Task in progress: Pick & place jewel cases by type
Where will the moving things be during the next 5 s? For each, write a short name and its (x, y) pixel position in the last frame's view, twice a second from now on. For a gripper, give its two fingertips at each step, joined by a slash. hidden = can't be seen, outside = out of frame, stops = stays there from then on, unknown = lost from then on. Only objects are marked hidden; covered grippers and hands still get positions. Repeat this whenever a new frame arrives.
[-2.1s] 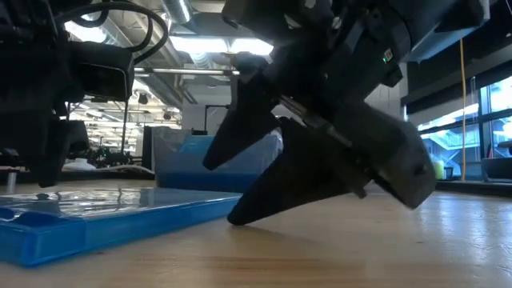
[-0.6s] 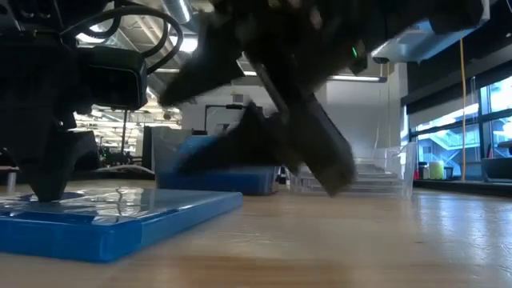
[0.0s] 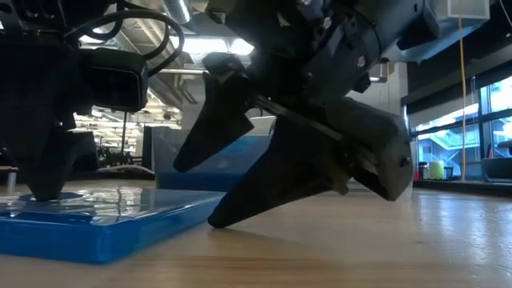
translucent blue disc case: (84, 214) (79, 213) (76, 212) (73, 209) (78, 209) (72, 186) (65, 165) (67, 149) (68, 148) (81, 121) (86, 107)
robot's left gripper: (53, 199)/(35, 162) (87, 149)/(73, 102) (48, 195)/(34, 179) (51, 212)/(31, 202) (47, 214)/(26, 203) (49, 212)/(29, 199) (46, 212)/(25, 200) (52, 210)/(31, 195) (48, 112)/(13, 56) outside outside
robot's right gripper: (218, 212)/(183, 161) (209, 215)/(180, 166) (211, 218)/(182, 168) (191, 200)/(174, 152) (184, 205)/(136, 131) (157, 206)/(116, 125) (153, 169)/(130, 110) (144, 151)/(135, 125) (145, 139)/(141, 129) (145, 90)/(139, 79) (150, 59)/(144, 46)

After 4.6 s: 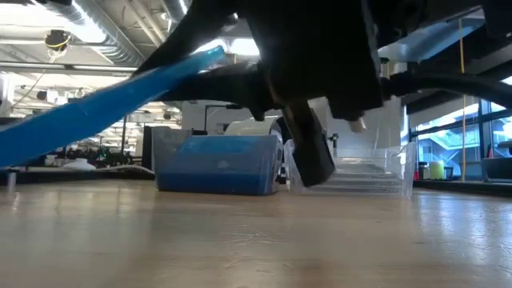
translucent blue disc case: (84, 114) (86, 106) (85, 102) (83, 100) (82, 94) (83, 96) (86, 123) (112, 113) (144, 94) (186, 73) (269, 44)
robot's left gripper: outside outside (150, 56)/(135, 22) (140, 77)/(127, 47) (115, 93)/(101, 68) (99, 77)/(94, 69) (99, 78)/(92, 65) (106, 74)/(101, 65) (92, 66)/(86, 55) (158, 46)/(151, 38) (213, 35)/(210, 31)
robot's right gripper: (148, 77)/(140, 63) (151, 61)/(143, 44) (151, 60)/(142, 43) (147, 58)/(137, 39) (144, 55)/(134, 37) (143, 58)/(132, 34) (159, 85)/(146, 38) (191, 87)/(183, 43) (270, 119)/(250, 81) (390, 107)/(376, 84) (390, 75)/(384, 56)

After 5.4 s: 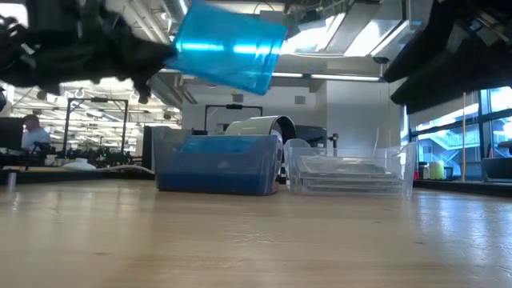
translucent blue disc case: (228, 47) (231, 84) (235, 107) (234, 119) (232, 127) (226, 136) (225, 142) (230, 141) (232, 140) (225, 144) (220, 146)
plastic bin of clear cases: (350, 170) (350, 170) (350, 170) (350, 170) (350, 170) (350, 170) (350, 170) (352, 170) (359, 170) stops
robot's left gripper: (183, 50)/(181, 47) (187, 79)/(187, 75) (192, 104)/(192, 100) (192, 118)/(192, 114) (191, 120)/(192, 112) (190, 123)/(190, 113) (188, 133)/(189, 127) (189, 140)/(190, 136) (196, 144)/(197, 139) (181, 139)/(183, 135) (167, 140)/(168, 136)
robot's right gripper: (397, 86)/(390, 67) (377, 89)/(374, 71) (375, 90)/(372, 73) (376, 92)/(373, 74) (376, 92)/(373, 74) (381, 98)/(376, 80) stops

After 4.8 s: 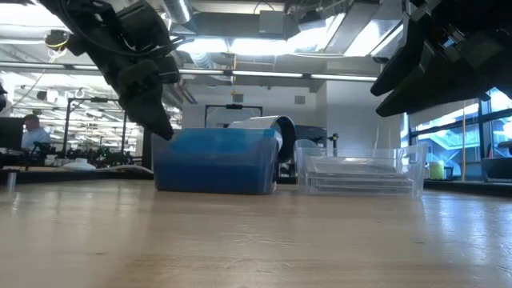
robot's left gripper: (171, 138)/(173, 134) (176, 125)/(176, 118) (172, 51)/(164, 38) (138, 30)/(126, 16) (130, 25)/(121, 12) (138, 44)/(130, 33) (139, 62)/(132, 54) stops
robot's right gripper: (381, 99)/(376, 81) (381, 99)/(377, 82) (357, 115)/(351, 106) (376, 72)/(366, 78) (399, 67)/(388, 76) (415, 45)/(400, 59) (429, 47)/(413, 59) (433, 41)/(417, 52) stops

